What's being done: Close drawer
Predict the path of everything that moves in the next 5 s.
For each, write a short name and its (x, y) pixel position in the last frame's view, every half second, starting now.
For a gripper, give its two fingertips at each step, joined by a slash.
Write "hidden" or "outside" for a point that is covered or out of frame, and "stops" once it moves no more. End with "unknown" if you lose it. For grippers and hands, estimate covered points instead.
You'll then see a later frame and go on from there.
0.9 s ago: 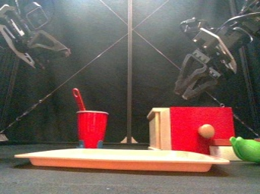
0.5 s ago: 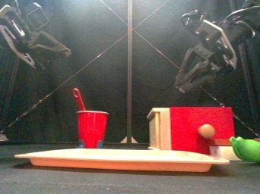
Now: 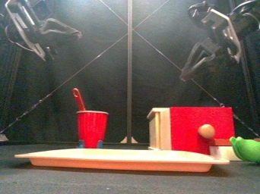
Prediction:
red drawer with wooden knob: (194, 130) (194, 130) (194, 130) (194, 130) (194, 130) (194, 130) (191, 130) (186, 130) (182, 130) stops
left gripper: (80, 36)/(53, 59) (126, 50)/(97, 59) (158, 86)/(138, 84) (168, 113)/(150, 109) (163, 122)/(153, 119) (163, 122)/(153, 120) (162, 123)/(154, 120) (162, 123)/(154, 120) (162, 123)/(154, 120) (162, 123)/(154, 120) (160, 113)/(150, 111)
right gripper: (181, 79)/(184, 81) (199, 76)/(203, 79) (213, 90)/(217, 92) (218, 101)/(222, 104) (218, 104)/(222, 106) (208, 108)/(212, 110) (198, 110)/(201, 112) (189, 112)/(192, 114) (184, 115)/(187, 116) (183, 116)/(186, 118) (182, 114)/(185, 115)

